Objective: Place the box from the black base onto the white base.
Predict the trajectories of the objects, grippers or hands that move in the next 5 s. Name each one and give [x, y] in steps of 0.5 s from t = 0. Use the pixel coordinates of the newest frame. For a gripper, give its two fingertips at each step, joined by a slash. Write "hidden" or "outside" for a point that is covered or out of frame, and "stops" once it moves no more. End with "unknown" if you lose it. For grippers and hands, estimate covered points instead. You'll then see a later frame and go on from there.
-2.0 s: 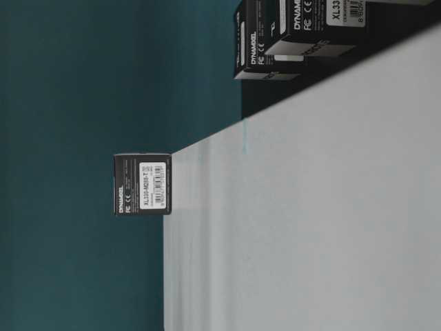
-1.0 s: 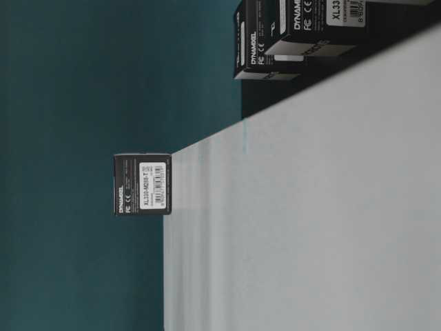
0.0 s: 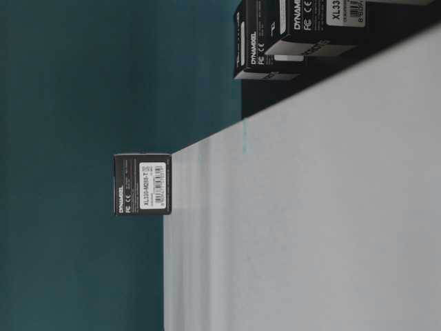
black robot gripper: outside outside outside outside outside outside outside [286, 4]/[253, 14] [289, 25]/[258, 36] [290, 35]/[261, 47] [290, 38]/[261, 50]

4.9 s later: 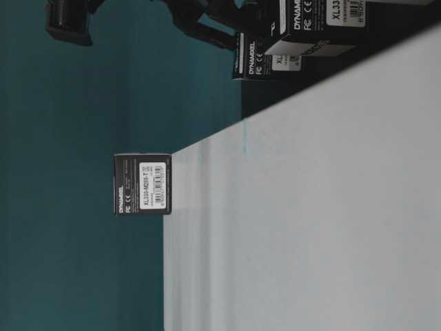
black Dynamixel box: [269, 42] [269, 42] [269, 39] [236, 31] [161, 26] [135, 44] [119, 85] [105, 147] [110, 191] [128, 197] [136, 195]
black robot gripper: [289, 39]/[260, 50] [290, 38]/[261, 50] [288, 37]/[265, 48] [259, 35]/[238, 41] [183, 29]/[171, 35] [156, 51]/[148, 54] [140, 92]/[133, 94] [127, 153]/[122, 151] [132, 198]/[126, 192] [151, 203]/[144, 197] [159, 200]/[152, 195]

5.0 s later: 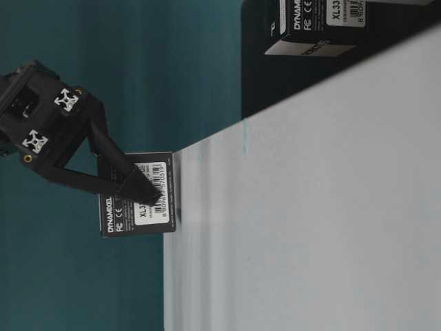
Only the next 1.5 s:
black robot gripper: [160, 200]/[152, 194] [171, 196]/[154, 191] [181, 192]/[156, 187] [182, 192]/[156, 187]

